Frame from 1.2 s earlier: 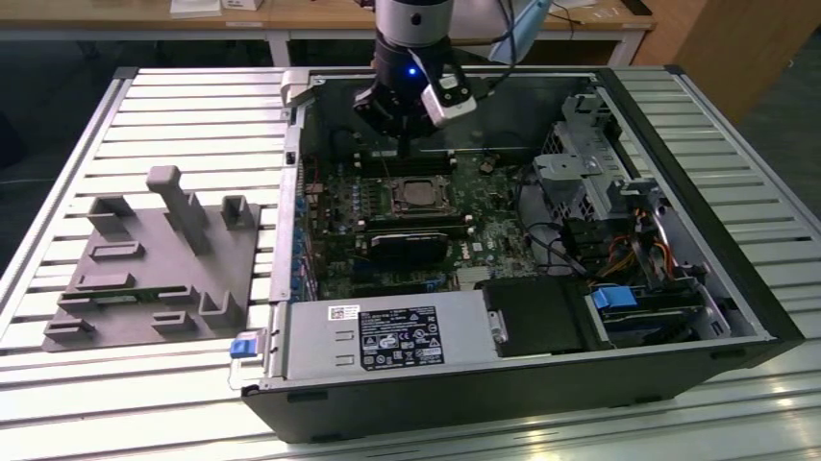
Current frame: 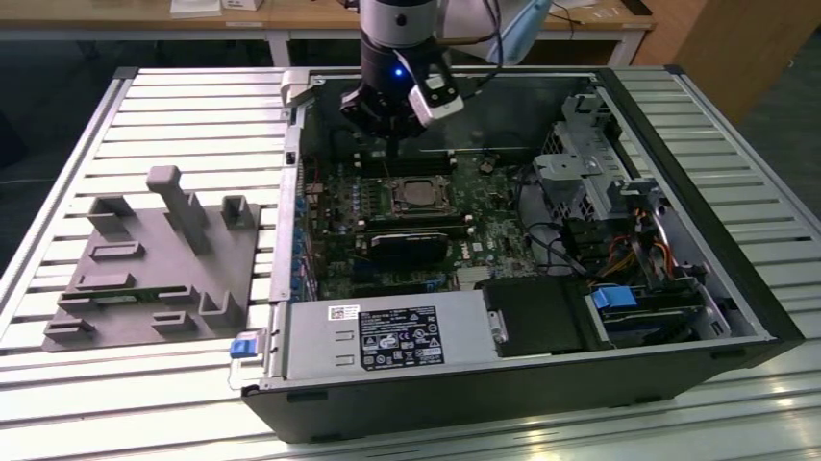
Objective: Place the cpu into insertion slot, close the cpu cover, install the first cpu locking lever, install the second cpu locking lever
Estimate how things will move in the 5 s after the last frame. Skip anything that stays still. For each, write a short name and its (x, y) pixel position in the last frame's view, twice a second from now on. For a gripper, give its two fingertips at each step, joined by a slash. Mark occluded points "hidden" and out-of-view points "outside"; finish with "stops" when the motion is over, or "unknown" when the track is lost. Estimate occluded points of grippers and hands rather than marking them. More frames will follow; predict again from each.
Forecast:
gripper: (393, 165)/(392, 166) (387, 166)/(386, 166) (380, 167)/(379, 168) (376, 168)/(375, 168) (374, 168)/(373, 168) (373, 166)/(371, 166) (372, 165)/(371, 165) (372, 164)/(371, 164) (373, 163)/(371, 163) stops

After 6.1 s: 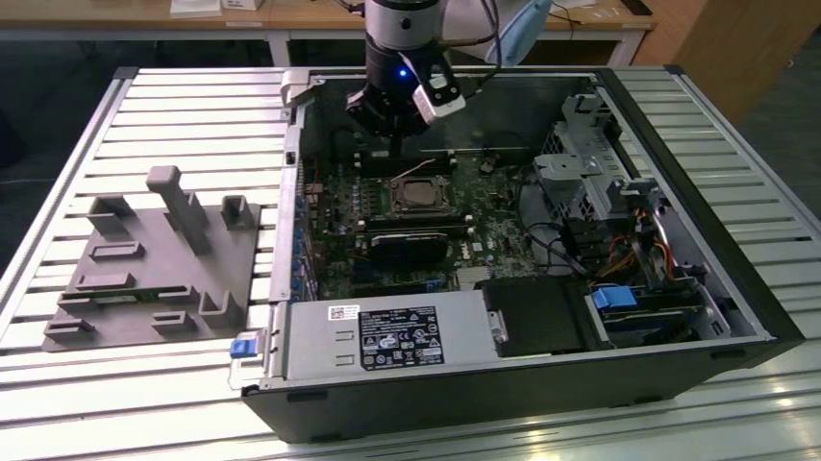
gripper: (396, 163)/(394, 163) (397, 163)/(395, 163) (397, 163)/(396, 164) (399, 165)/(398, 165) (404, 166)/(403, 166) (409, 167)/(408, 167) (412, 168)/(411, 168) stops

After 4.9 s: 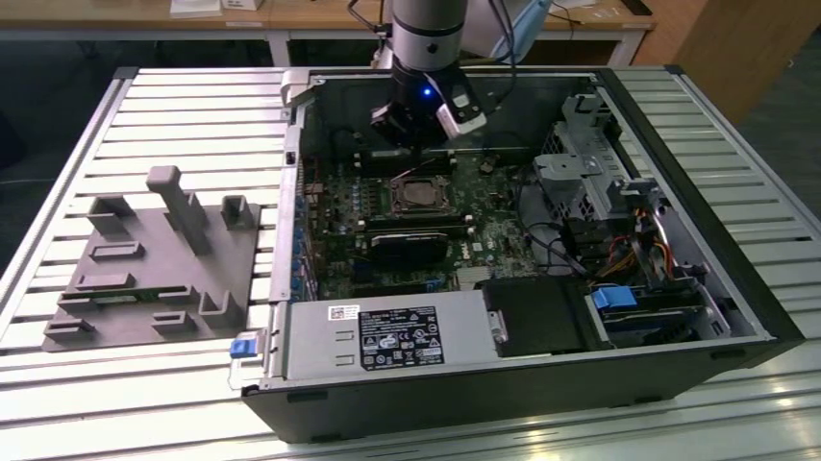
gripper: (415, 170)/(414, 170) (418, 170)/(417, 170) (420, 170)/(419, 170) (422, 170)/(421, 170) (424, 171)/(423, 171) (425, 172)/(424, 172) (427, 174)/(425, 174) (427, 176)/(426, 176) stops

